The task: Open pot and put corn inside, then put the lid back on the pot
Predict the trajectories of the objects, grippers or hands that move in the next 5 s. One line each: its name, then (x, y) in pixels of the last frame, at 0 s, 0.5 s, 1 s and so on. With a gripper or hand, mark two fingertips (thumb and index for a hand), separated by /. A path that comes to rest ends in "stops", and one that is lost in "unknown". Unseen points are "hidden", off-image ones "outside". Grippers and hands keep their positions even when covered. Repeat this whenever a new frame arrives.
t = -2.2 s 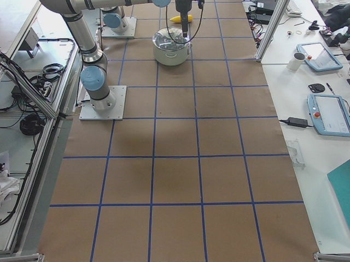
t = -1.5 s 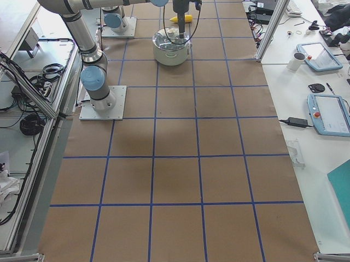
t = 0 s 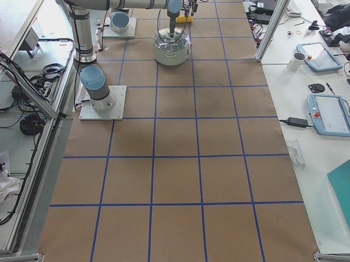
glass pot lid: (172, 39) (172, 39) (172, 38) (172, 36) (173, 35) (181, 41) (185, 46) stops
yellow corn cob: (181, 19) (181, 19) (181, 18) (182, 16) (182, 14) (186, 15) (188, 18) (185, 22) (179, 26) (173, 31) (171, 36)
robot's left gripper: (188, 9)/(191, 15) (184, 15)/(187, 21) (184, 17)/(185, 21) (185, 16)/(185, 18) (185, 13)/(186, 15) (191, 14)/(191, 16) (195, 15)/(196, 18) (191, 21)/(191, 23) (183, 26)/(183, 28) (177, 32)/(177, 34) (177, 34)/(178, 37)
robot's right gripper: (173, 30)/(172, 37) (171, 31)/(171, 38) (171, 32)/(171, 38) (171, 32)/(171, 36) (173, 27)/(173, 32) (181, 32)/(181, 37) (185, 38)/(186, 43) stops

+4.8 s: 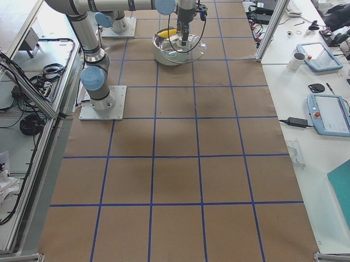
glass pot lid: (184, 48) (184, 48) (183, 48) (183, 48) (180, 44) (177, 37) (173, 35) (171, 35) stops
yellow corn cob: (170, 33) (172, 40) (173, 45) stops
robot's left gripper: (177, 33)/(177, 36) (177, 35)/(178, 38) (177, 32)/(179, 39) (180, 29)/(182, 36) (188, 7)/(190, 13) outside outside outside outside outside outside
robot's right gripper: (183, 39)/(184, 45) (183, 39)/(184, 45) (183, 39)/(184, 44) (183, 40)/(183, 45) (180, 36)/(181, 41) (178, 29)/(177, 33) (174, 27)/(173, 31) (171, 30)/(170, 34) stops

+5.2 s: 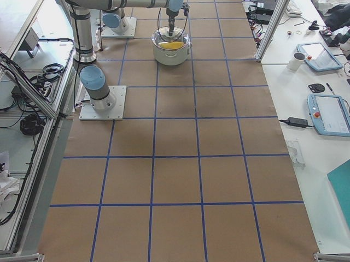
human hand: outside outside (333, 31)/(330, 30) (323, 29)/(320, 29) (313, 28)/(309, 27) (309, 30)/(305, 30) (309, 24)/(305, 25) (310, 14)/(306, 16) (311, 6)/(307, 9) (312, 8)/(308, 12) (312, 8)/(308, 13)

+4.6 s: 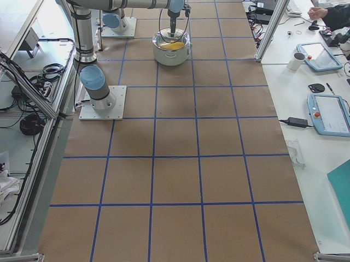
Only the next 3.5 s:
robot's right gripper: (172, 30)/(172, 37) (172, 32)/(172, 36) (172, 32)/(171, 36) (172, 32)/(172, 37) (172, 31)/(172, 37) (175, 24)/(176, 32) (181, 26)/(182, 36) (182, 31)/(184, 42)

